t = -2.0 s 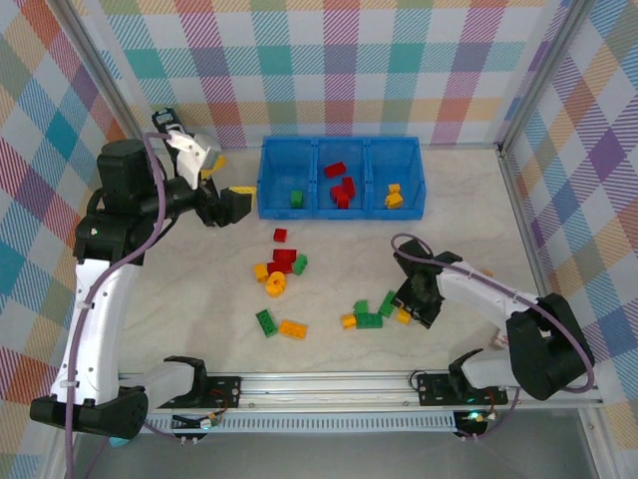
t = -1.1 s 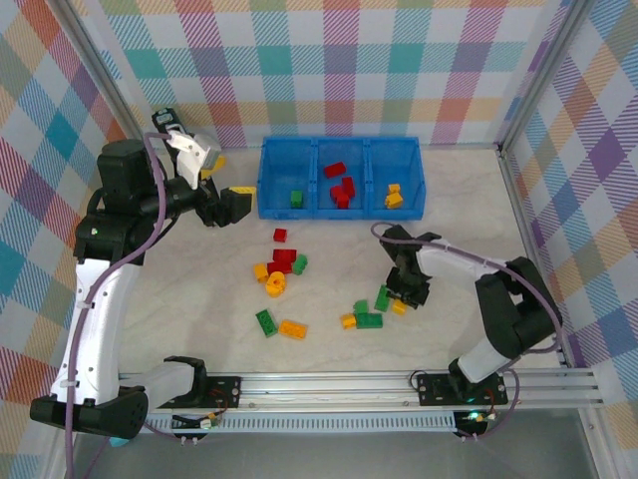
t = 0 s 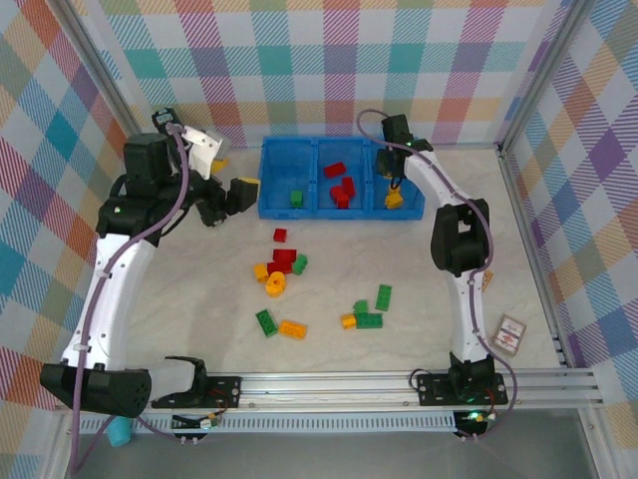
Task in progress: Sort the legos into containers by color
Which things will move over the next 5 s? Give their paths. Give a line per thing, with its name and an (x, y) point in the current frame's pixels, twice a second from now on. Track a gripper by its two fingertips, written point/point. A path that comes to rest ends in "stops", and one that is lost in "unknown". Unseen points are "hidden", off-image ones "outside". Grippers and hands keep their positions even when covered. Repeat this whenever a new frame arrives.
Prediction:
long green brick: (384, 297) (384, 297) (384, 297) (384, 297) (384, 297) (384, 297) (384, 297) (384, 297) (382, 297) (358, 281) hidden
robot's left gripper: (228, 162)/(258, 183) (233, 159)/(263, 176) (271, 201)/(303, 207) (315, 209)/(340, 211) (305, 160)/(332, 162) (257, 137)/(282, 133) (338, 208)/(367, 223) (367, 281)/(391, 293) (377, 294)/(390, 299) (356, 277)/(363, 281) (292, 160)/(301, 162)
robot's right gripper: (384, 166)/(396, 168) (379, 161)/(403, 163) (392, 160)/(424, 156) (406, 178)/(444, 172) (413, 186)/(453, 180) (415, 184)/(455, 180) (416, 194)/(457, 189) (407, 228)/(442, 217) (402, 233)/(435, 221) (402, 232)/(436, 220) (398, 229)/(432, 218)

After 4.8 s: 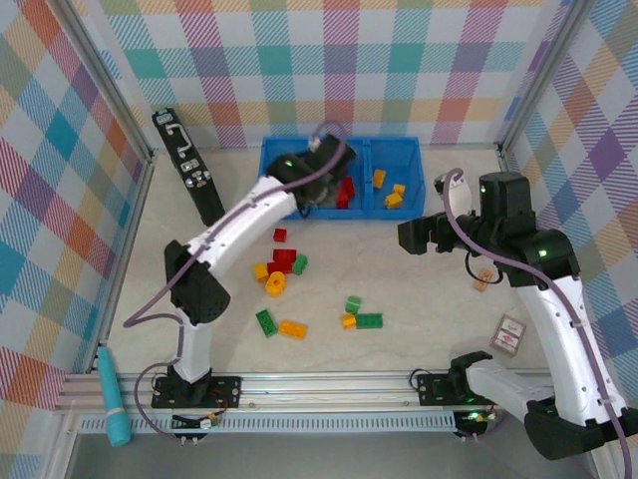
long green brick: hidden hidden hidden (284, 182) (278, 189) (275, 193) (275, 193) (275, 193) (275, 193) (275, 193) hidden
robot's left gripper: (312, 190)/(321, 192) (282, 151)/(290, 151) (279, 170)/(287, 171) (275, 169)/(290, 171) (314, 224)/(331, 229) (336, 288)/(355, 293) (344, 306)/(357, 309) (324, 275)/(333, 277) (276, 159)/(286, 159) (274, 172)/(283, 171) (274, 172)/(290, 170)
robot's right gripper: (399, 229)/(433, 218) (393, 227)/(426, 217) (385, 225)/(416, 217) (380, 220)/(411, 214) (377, 217)/(407, 210) (379, 214)/(408, 205) (380, 215)/(409, 206) (380, 219)/(410, 210) (383, 218)/(414, 207) (383, 218)/(414, 207) (379, 218)/(409, 209)

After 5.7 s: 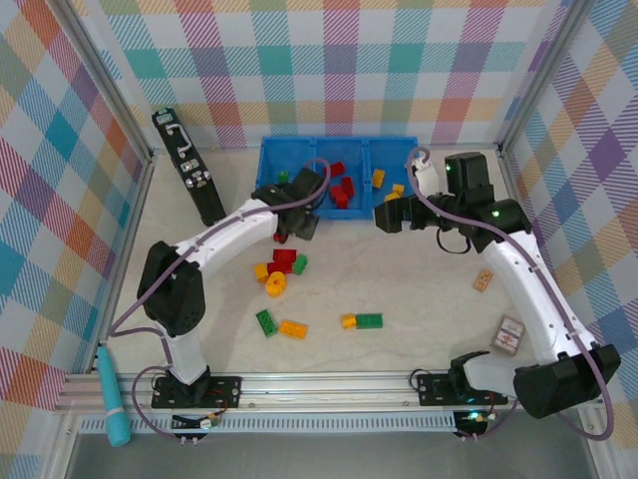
small green brick: (299, 264) (299, 264) (299, 264) (299, 264) hidden hidden hidden hidden (293, 190) hidden (293, 190)
robot's left gripper: (288, 219)/(305, 226) (290, 251)/(305, 258) (296, 260)/(306, 264) (295, 260)/(306, 264) (294, 262)/(307, 268) (297, 254)/(304, 257) (273, 164)/(280, 165) (280, 168)/(287, 168) (279, 160)/(295, 163) (344, 254)/(351, 271) (368, 287)/(376, 304)
robot's right gripper: (375, 214)/(404, 204) (371, 213)/(399, 205) (370, 213)/(398, 205) (370, 213)/(398, 205) (371, 212)/(399, 205) (371, 212)/(399, 205) (372, 212)/(401, 204) (372, 212)/(402, 204) (371, 214)/(400, 206) (379, 213)/(409, 203) (388, 219)/(421, 209)

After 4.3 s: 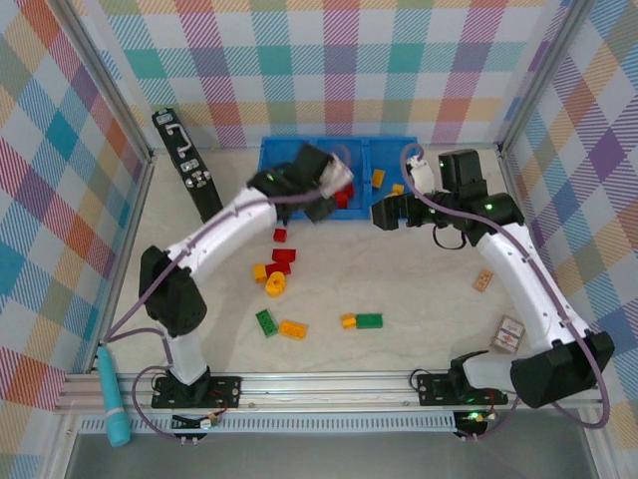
robot's left gripper: (314, 190)/(326, 204) (361, 277)/(368, 295) (367, 284)/(375, 301) (374, 300)/(380, 318) (372, 306)/(376, 323) (373, 306)/(377, 324) (372, 296)/(379, 323) (369, 295)/(375, 325) (367, 303)/(373, 332) (361, 303)/(369, 331) (365, 313)/(369, 322)
robot's right gripper: (373, 213)/(402, 204) (383, 218)/(414, 208) (395, 219)/(430, 209) (398, 205)/(434, 200) (392, 199)/(425, 197) (392, 199)/(425, 198) (389, 200)/(421, 200) (386, 199)/(418, 199) stops

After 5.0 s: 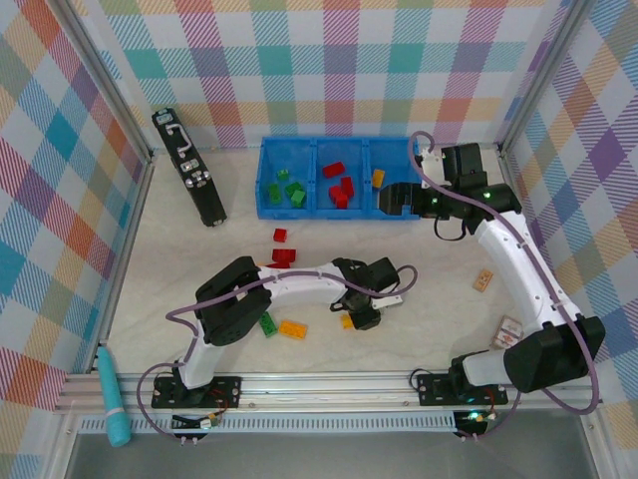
long green brick: (266, 322) (266, 322) (266, 322) (266, 322) (266, 322) (266, 322) (266, 322) (268, 323) (271, 280) (275, 225) (279, 194)
robot's left gripper: (365, 312)/(369, 321) (333, 233)/(340, 239) (301, 159)/(311, 162) (280, 162)/(291, 161) (274, 167)/(293, 167) (232, 246)/(258, 241) (247, 318)/(272, 310) (256, 327)/(279, 320) (265, 325)/(274, 322) (264, 222)/(274, 219) (271, 189)/(280, 187)
robot's right gripper: (383, 200)/(414, 202) (383, 200)/(415, 202) (385, 200)/(417, 201) (384, 199)/(416, 200) (382, 199)/(414, 200) (382, 200)/(413, 201) (383, 205)/(414, 206) (386, 205)/(418, 204) (388, 206)/(421, 205) (372, 278)/(402, 284) (354, 303)/(383, 293)

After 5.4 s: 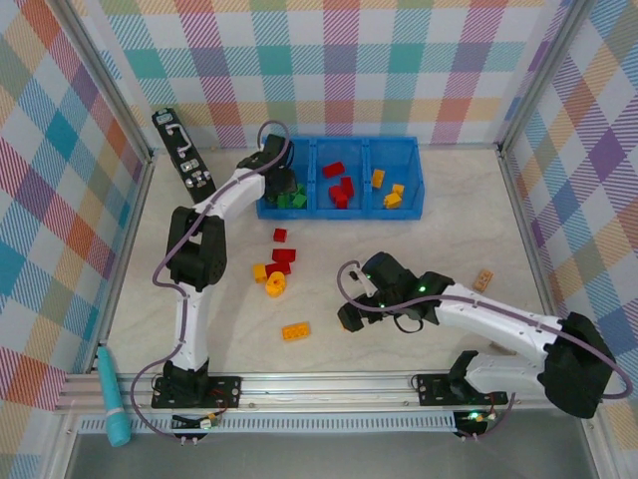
small yellow brick: (348, 321) hidden hidden hidden hidden hidden hidden (377, 198) hidden (377, 198) (377, 198)
robot's left gripper: (272, 187)/(287, 184) (275, 166)/(294, 163) (242, 138)/(274, 137) (200, 161)/(244, 163) (189, 188)/(234, 194) (201, 186)/(243, 195) (205, 182)/(247, 193) (210, 181)/(251, 193) (207, 181)/(249, 193) (203, 182)/(245, 194) (199, 183)/(242, 195)
robot's right gripper: (345, 316)/(373, 299) (336, 326)/(363, 308) (342, 324)/(360, 313) (346, 326)/(356, 320) (358, 269)/(368, 266) (392, 170)/(403, 169) (384, 181)/(398, 179) (372, 181)/(390, 172) (325, 285)/(323, 255) (300, 337)/(293, 308) (298, 347)/(293, 320)

